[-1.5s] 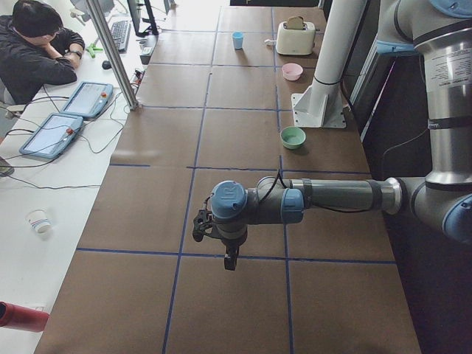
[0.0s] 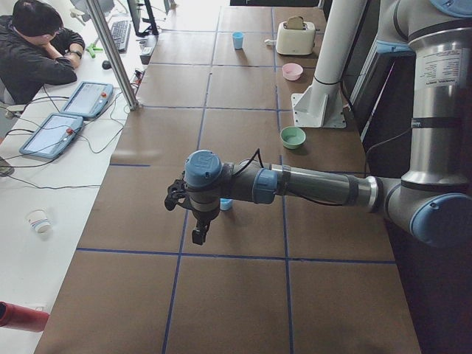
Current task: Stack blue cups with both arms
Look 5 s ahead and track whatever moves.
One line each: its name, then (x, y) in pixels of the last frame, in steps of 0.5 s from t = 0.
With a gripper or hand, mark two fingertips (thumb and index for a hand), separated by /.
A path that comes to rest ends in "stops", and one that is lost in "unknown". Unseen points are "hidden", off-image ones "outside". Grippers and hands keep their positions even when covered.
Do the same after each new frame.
light blue cup: (224, 199) (224, 199) (224, 199) (224, 199) (224, 199) (224, 199) (224, 199) (225, 192) (224, 163) (222, 130) (221, 98)
hand on the left: (44, 44)/(41, 41) (41, 42)/(39, 37) (37, 39)/(37, 34) (33, 36)/(35, 31) (33, 46)/(37, 42) (33, 54)/(38, 49) outside outside outside outside outside
robot's left gripper: (203, 240)/(213, 215) (203, 225)/(213, 202) (215, 212)/(218, 190) (223, 210)/(224, 190) (224, 213)/(225, 194) (224, 217)/(226, 198) (224, 213)/(225, 204) (226, 201)/(226, 200) (218, 163)/(218, 162) (222, 118)/(222, 117) (225, 103)/(225, 103)

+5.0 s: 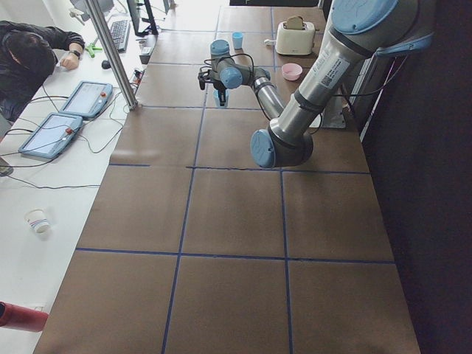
robot's left gripper: (225, 103)/(225, 103) (228, 103)/(228, 103) (225, 107)/(225, 106) (225, 110)/(225, 107) (224, 112)/(225, 100) (214, 135)/(219, 120) (199, 188)/(209, 169) (221, 255)/(228, 229) (237, 268)/(242, 241) stops
robot's right gripper: (250, 7)/(247, 2) (250, 7)/(247, 2) (250, 7)/(247, 2) (250, 7)/(247, 2) (249, 7)/(246, 1) (246, 5)/outside (239, 6)/(238, 1) (232, 13)/(232, 8) (230, 28)/(230, 22) (235, 34)/(235, 27) (239, 39)/(238, 33)

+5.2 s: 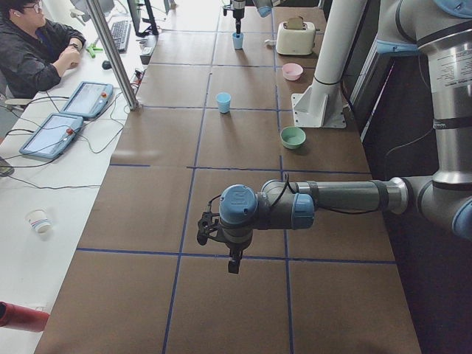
light blue cup: (237, 41) (237, 41) (232, 44) (226, 47) (223, 58) (224, 78) (225, 91) (224, 95) (223, 99) stops
hand on the left: (71, 49)/(77, 46) (72, 51)/(78, 50) (72, 52)/(78, 51) (71, 52)/(78, 51) (72, 52)/(79, 52) (75, 53)/(82, 53) (77, 53)/(85, 53) (78, 51)/(86, 53) stops
hand on the right: (69, 56)/(72, 63) (69, 57)/(73, 64) (69, 58)/(72, 65) (69, 58)/(71, 66) (70, 59)/(72, 67) (71, 60)/(73, 68) (72, 61)/(75, 69) (73, 61)/(78, 69) stops
robot's left gripper: (236, 266)/(241, 239) (236, 267)/(241, 239) (236, 266)/(241, 238) (236, 264)/(240, 236) (235, 263)/(240, 235) (235, 263)/(239, 235) (235, 263)/(240, 235) (235, 263)/(240, 236) (235, 263)/(239, 236) (235, 263)/(237, 235) (231, 260)/(233, 232)
robot's right gripper: (240, 41)/(239, 35) (239, 41)/(239, 39) (238, 40)/(238, 39) (226, 45)/(226, 44) (225, 68)/(225, 68) (229, 86)/(229, 85) (230, 89)/(230, 89) (229, 90)/(230, 89) (226, 91)/(230, 85) (215, 75)/(219, 67) (211, 44)/(211, 37)

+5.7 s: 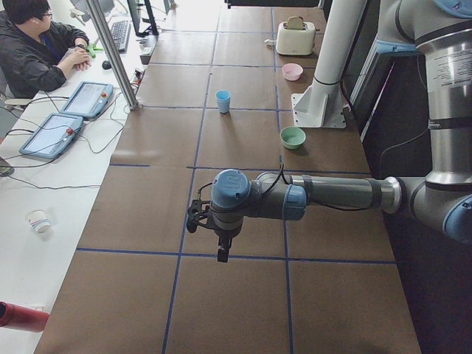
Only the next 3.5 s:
hand on the right: (75, 62)/(81, 69) (72, 55)/(70, 58) (70, 51)/(64, 52) (71, 52)/(66, 54) (72, 53)/(68, 57) (72, 54)/(70, 59) (73, 55)/(73, 61) (74, 56)/(76, 62)
robot's left gripper: (225, 257)/(229, 229) (227, 262)/(231, 235) (228, 264)/(232, 236) stops
robot's right gripper: (230, 12)/(227, 7) (243, 9)/(241, 4) stops

